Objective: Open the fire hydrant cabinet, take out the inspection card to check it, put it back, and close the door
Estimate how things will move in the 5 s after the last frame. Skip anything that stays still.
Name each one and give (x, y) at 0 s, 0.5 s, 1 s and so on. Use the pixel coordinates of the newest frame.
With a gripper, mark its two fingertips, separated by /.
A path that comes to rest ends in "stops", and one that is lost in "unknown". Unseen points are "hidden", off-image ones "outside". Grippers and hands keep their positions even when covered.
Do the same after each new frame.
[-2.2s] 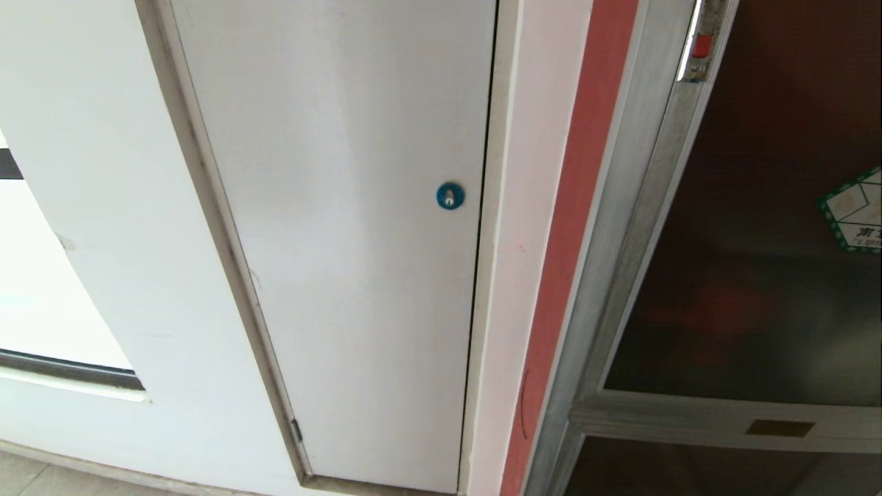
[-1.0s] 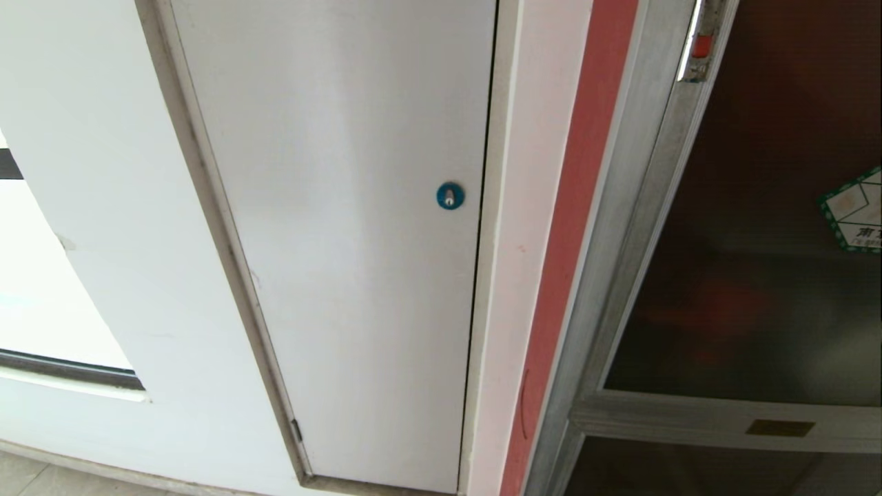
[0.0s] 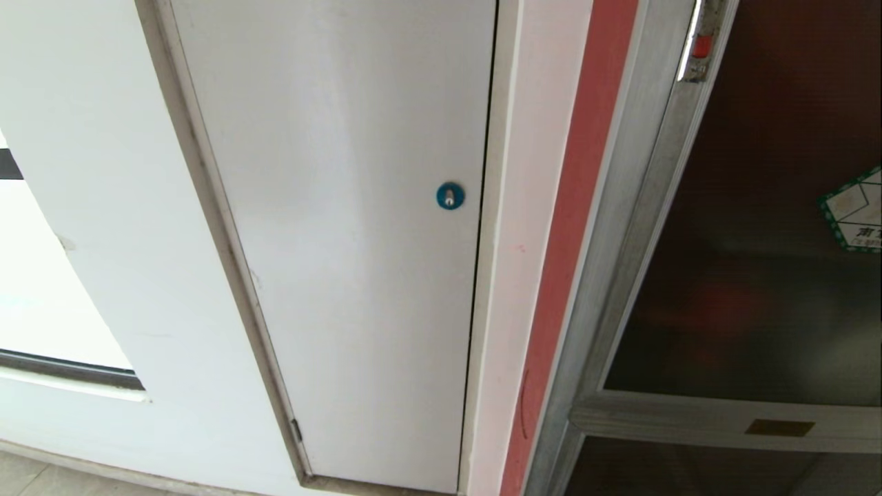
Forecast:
right gripper: outside outside (849, 74)/(843, 90) (764, 15)/(761, 30) (728, 18)/(727, 32) (706, 33)/(706, 44) (698, 39)/(698, 49) (696, 35)/(696, 44) (692, 40)/(692, 49) (693, 57)/(694, 67) (712, 87)/(711, 97)

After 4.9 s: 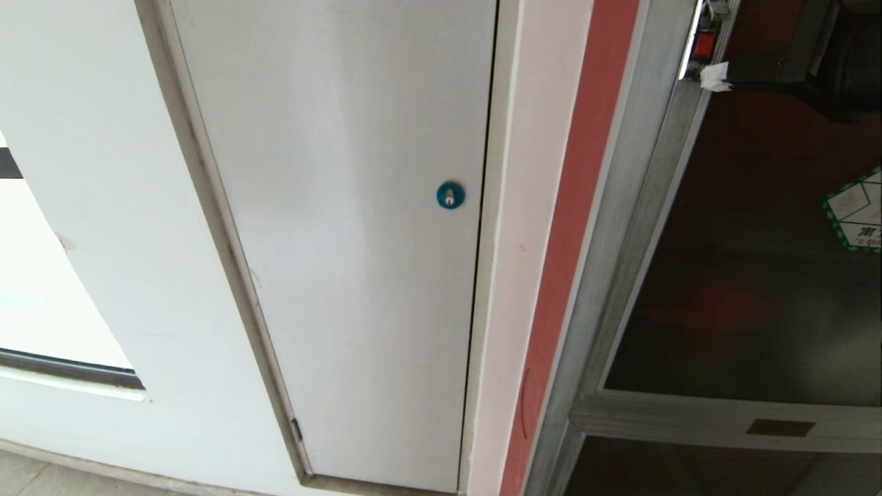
right gripper: (703, 74)/(703, 84) (733, 116)/(735, 126) (725, 86)/(771, 92) (705, 60)/(749, 56) (681, 31)/(778, 30) (684, 19)/(785, 18) (690, 9)/(789, 9) (697, 0)/(793, 0) (718, 6)/(800, 4) (729, 27)/(802, 27) (710, 38)/(781, 33)

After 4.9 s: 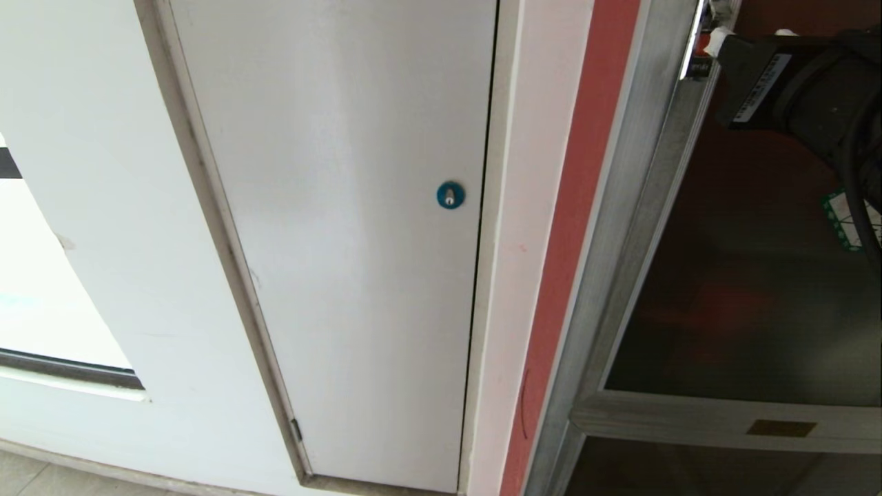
aluminium-framed glass cabinet door: (761, 220) (761, 220) (761, 220) (761, 220) (762, 221) (765, 224) (772, 234) (776, 242) stops
right gripper: (711, 39)/(783, 34) (706, 32)/(767, 27) (700, 25)/(752, 20) (695, 19)/(737, 14) (702, 14)/(730, 10) (713, 9)/(729, 7) (735, 8)/(751, 7) (748, 9)/(764, 7) (745, 11)/(771, 9) (732, 19)/(800, 20) (743, 61)/(864, 61)

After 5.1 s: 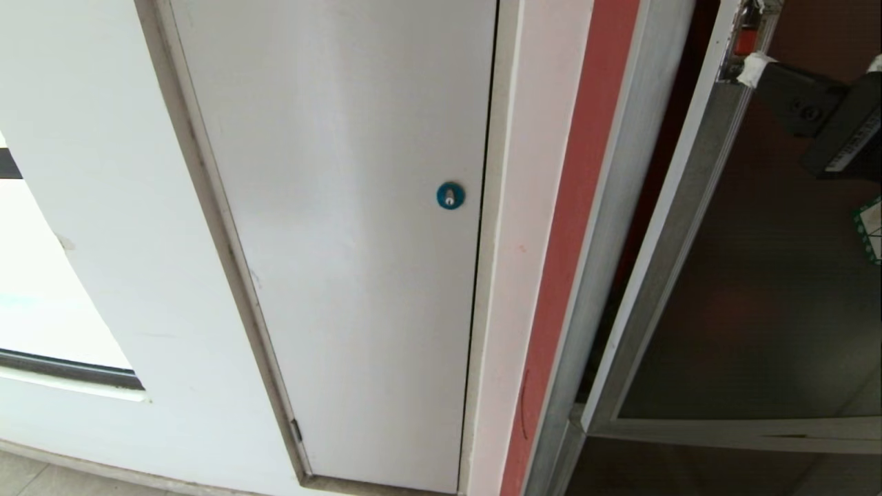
right gripper: (744, 66)/(872, 66) (870, 88)/(881, 95) outside outside outside outside outside outside outside outside outside

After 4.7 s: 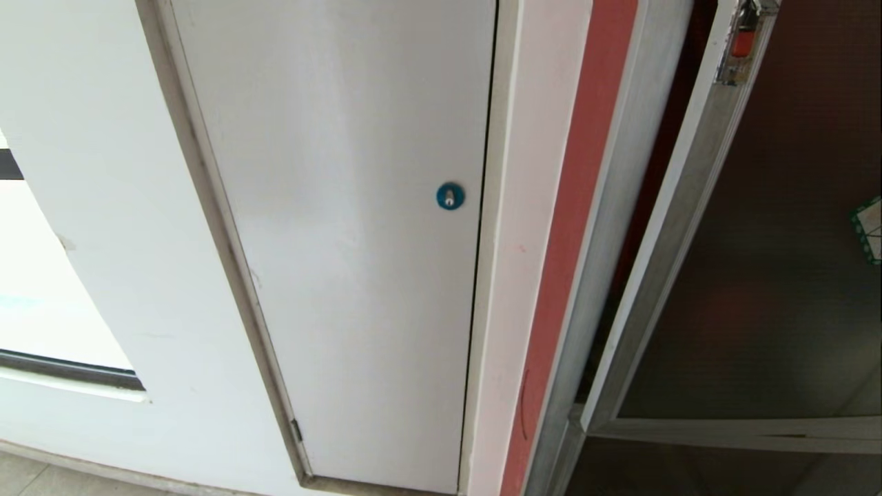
aluminium-framed glass cabinet door: (776, 244) (776, 244) (776, 244) (776, 244) (776, 244) (776, 244) (776, 244) (776, 244) (777, 247) (786, 269) (797, 316)
left gripper: outside (84, 433)/(90, 441) (238, 371)/(241, 379) (419, 308)/(422, 313) (540, 278)/(543, 282) (596, 278)/(598, 282) (612, 275)/(613, 279) (625, 276)/(626, 280) (637, 283)/(639, 287) (655, 298)/(656, 304) (697, 332)/(699, 338)

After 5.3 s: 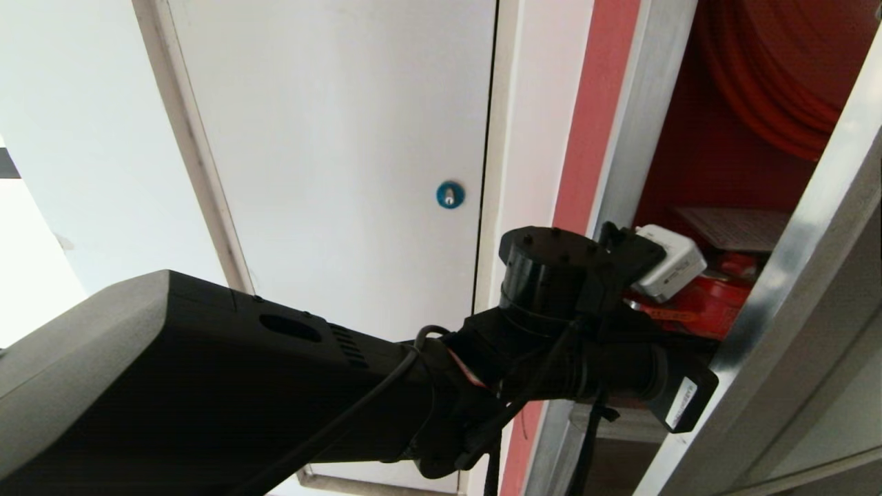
aluminium-framed glass cabinet door: (803, 342) (817, 384) (834, 420) (852, 451) hidden hidden hidden hidden hidden hidden hidden
left gripper: (719, 350)/(722, 357) (747, 375)/(749, 382) (780, 407)/(783, 414) (819, 442)/(822, 450) (840, 463)/(843, 467) (861, 484)/(865, 485) (811, 460)/(815, 462) (654, 375)/(655, 381) (483, 339)/(484, 345) (335, 322)/(336, 328) (192, 319)/(196, 325)

